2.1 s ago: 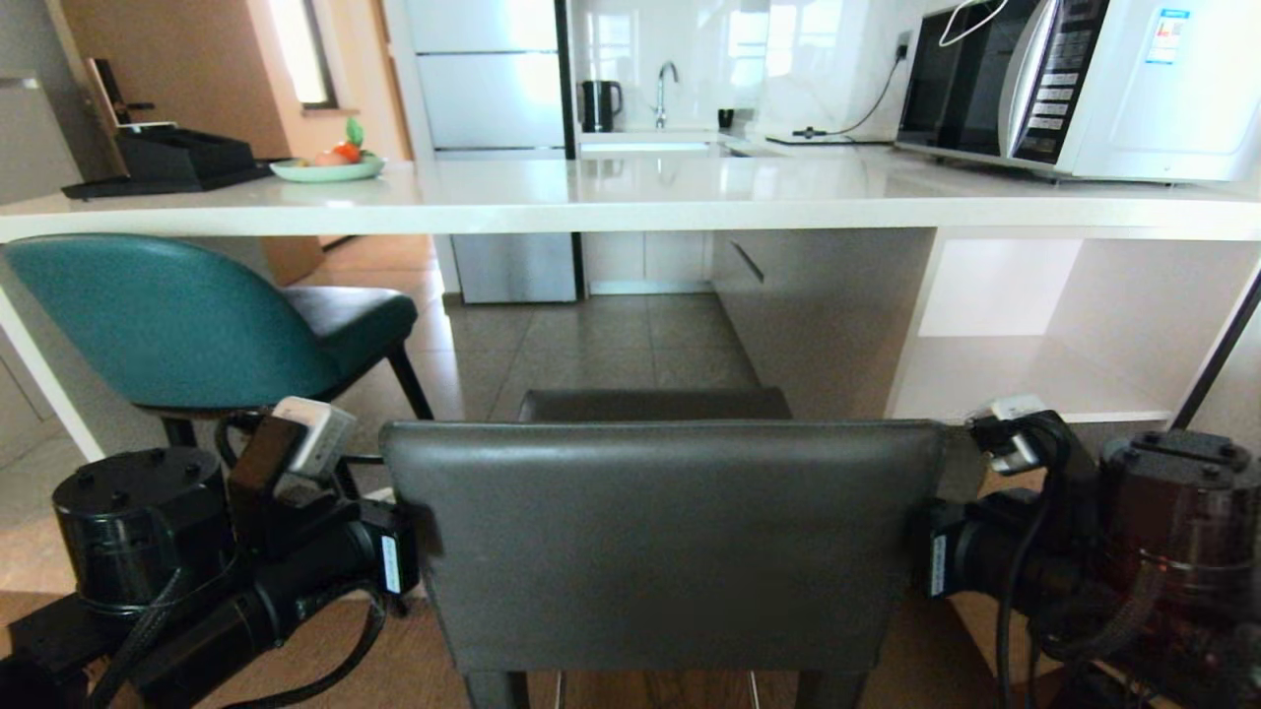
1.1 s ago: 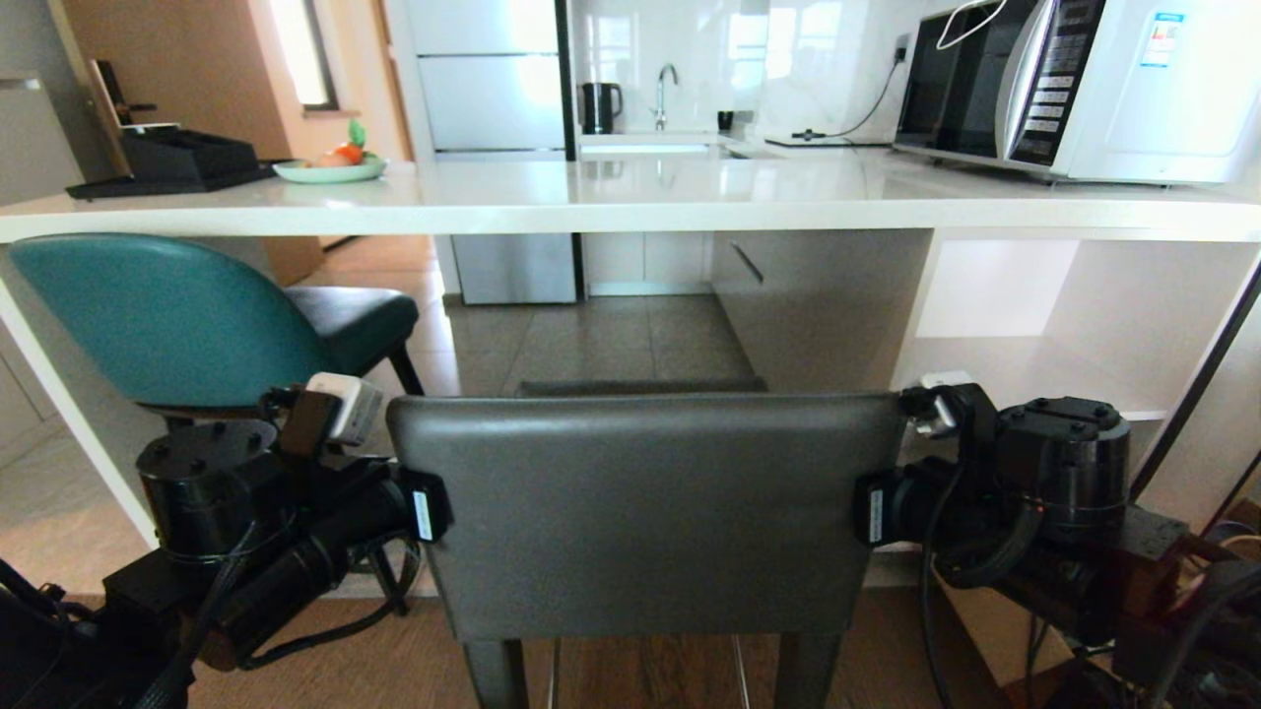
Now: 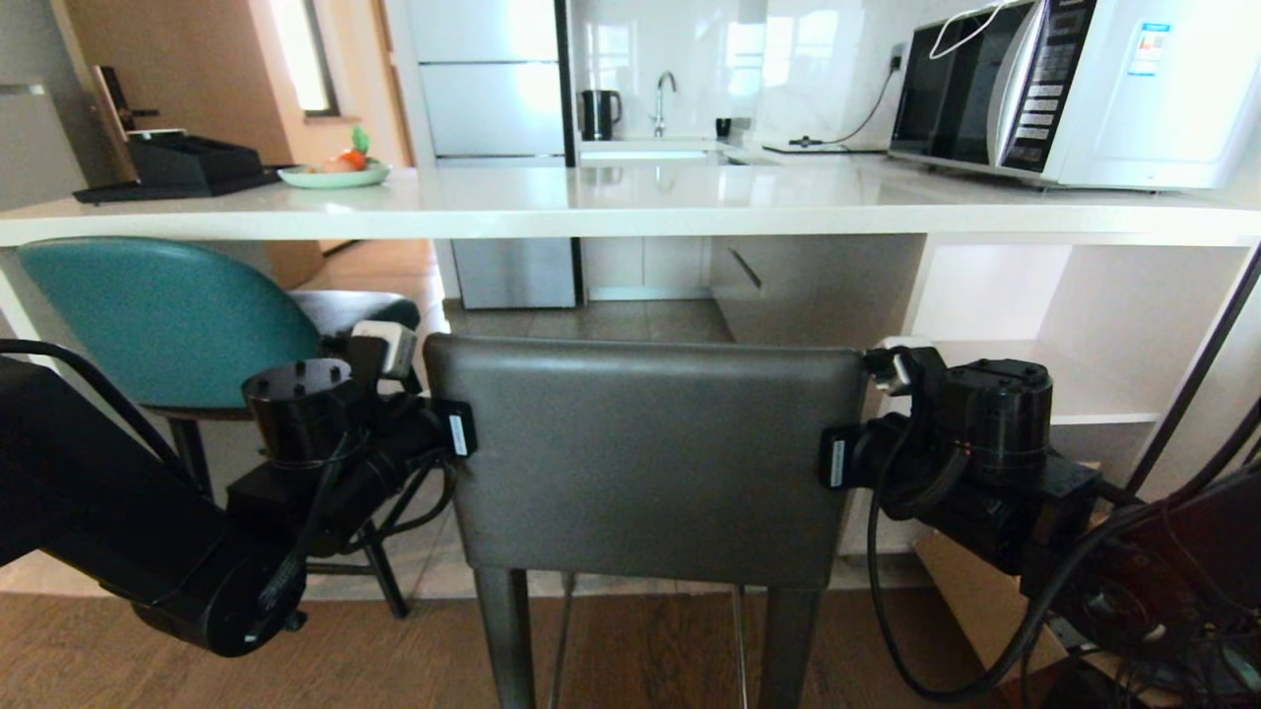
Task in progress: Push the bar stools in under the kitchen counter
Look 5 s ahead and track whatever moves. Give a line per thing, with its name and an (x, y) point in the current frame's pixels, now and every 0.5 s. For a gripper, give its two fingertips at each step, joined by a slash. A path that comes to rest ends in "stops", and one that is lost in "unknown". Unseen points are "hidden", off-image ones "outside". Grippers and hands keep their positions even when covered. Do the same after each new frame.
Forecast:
grey bar stool: (644, 512) (624, 506) (627, 496) (643, 485) (644, 484) (646, 486) (646, 486) (646, 485) (649, 495) (652, 510) (652, 506)
left gripper: (477, 421)/(473, 412) (468, 438)/(464, 426) (477, 421)/(473, 410) (501, 402)/(497, 394) (502, 406)/(498, 398) (504, 415)/(500, 405) (505, 415)/(501, 405) (506, 414)/(502, 404) (501, 447)/(493, 432) (493, 489)/(476, 466) (478, 471)/(454, 438)
right gripper: (820, 449)/(822, 437) (792, 427)/(794, 417) (787, 424)/(789, 413) (797, 415)/(799, 405) (798, 416)/(800, 406) (798, 423)/(800, 411) (799, 422)/(801, 411) (800, 420)/(802, 410) (816, 433)/(815, 417) (840, 452)/(835, 427) (864, 469)/(852, 430)

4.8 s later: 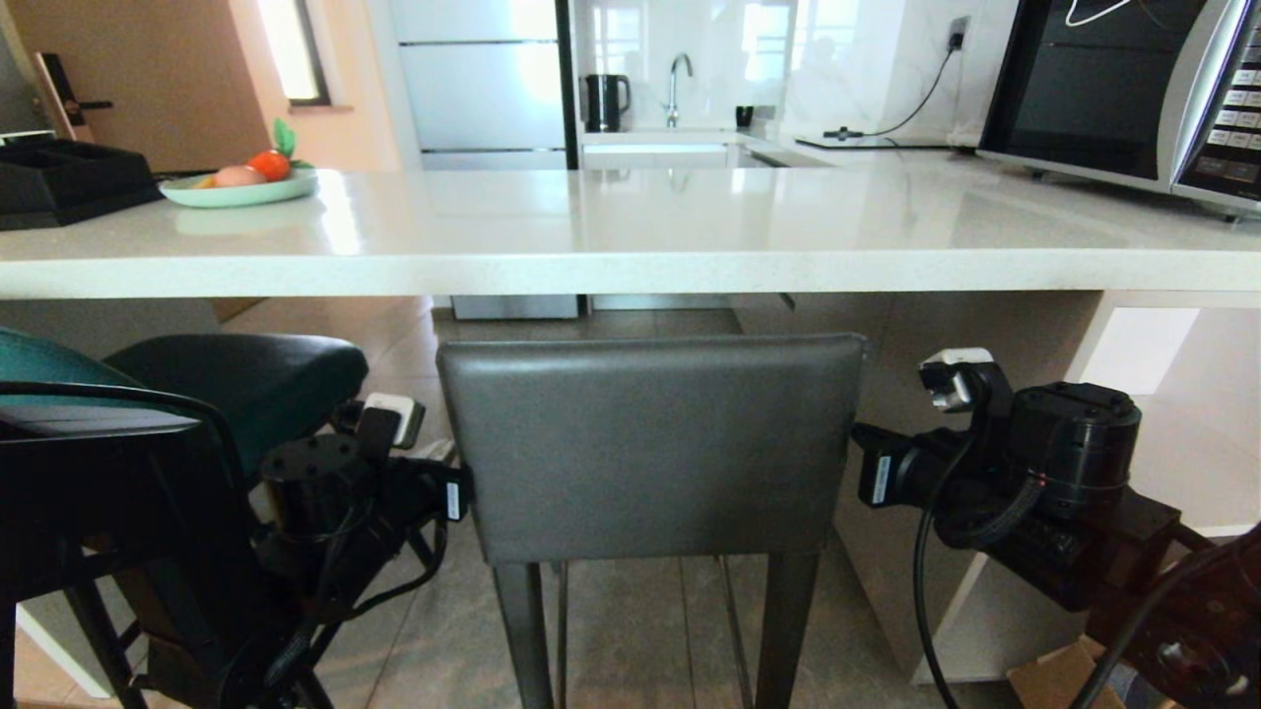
grey bar stool: (652, 510) (652, 500) (650, 496) (650, 496) (650, 496) (650, 496) (650, 496) (650, 496) (650, 496) (650, 496) (646, 467)
left gripper: (475, 479)/(453, 445) (481, 461)/(454, 428) (457, 465)/(443, 429) (327, 508)/(309, 430) (197, 552)/(176, 431) outside outside outside outside outside outside
right gripper: (861, 463)/(849, 425) (869, 478)/(857, 436) (898, 494)/(881, 451) outside outside outside outside outside outside outside outside

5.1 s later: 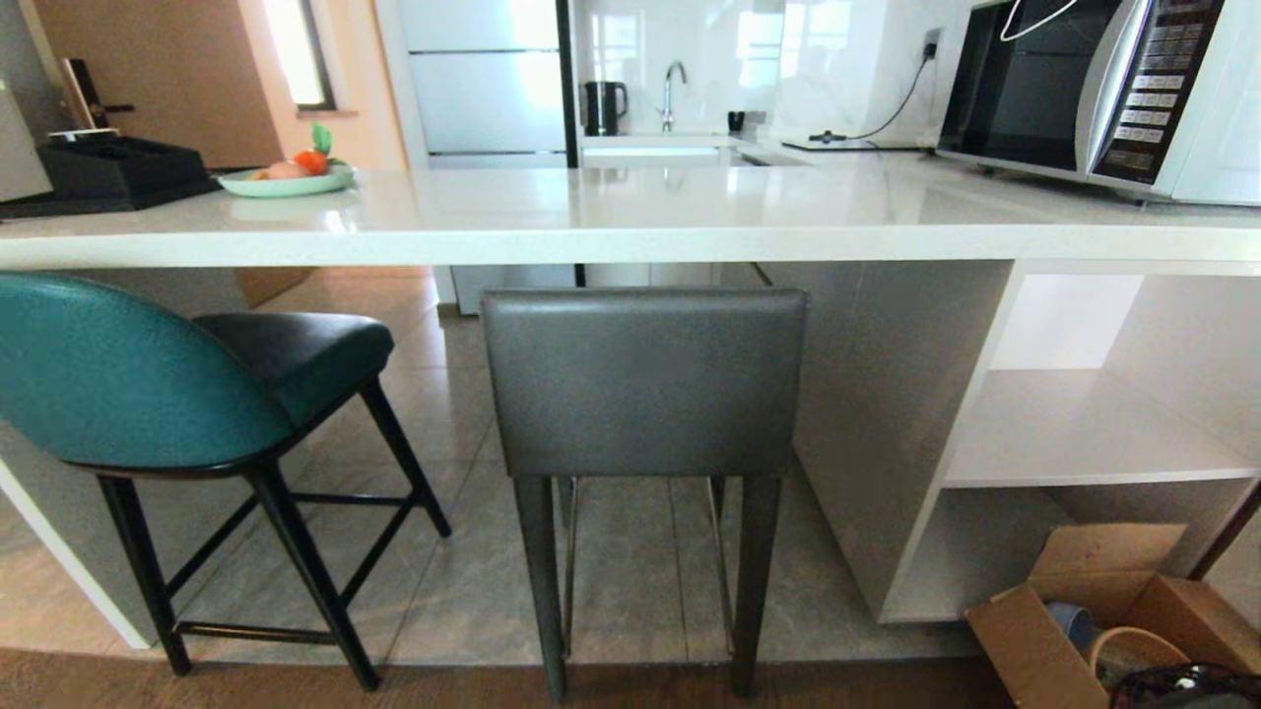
grey bar stool: (644, 457) (665, 451) (686, 445) (756, 445) (784, 445) stops

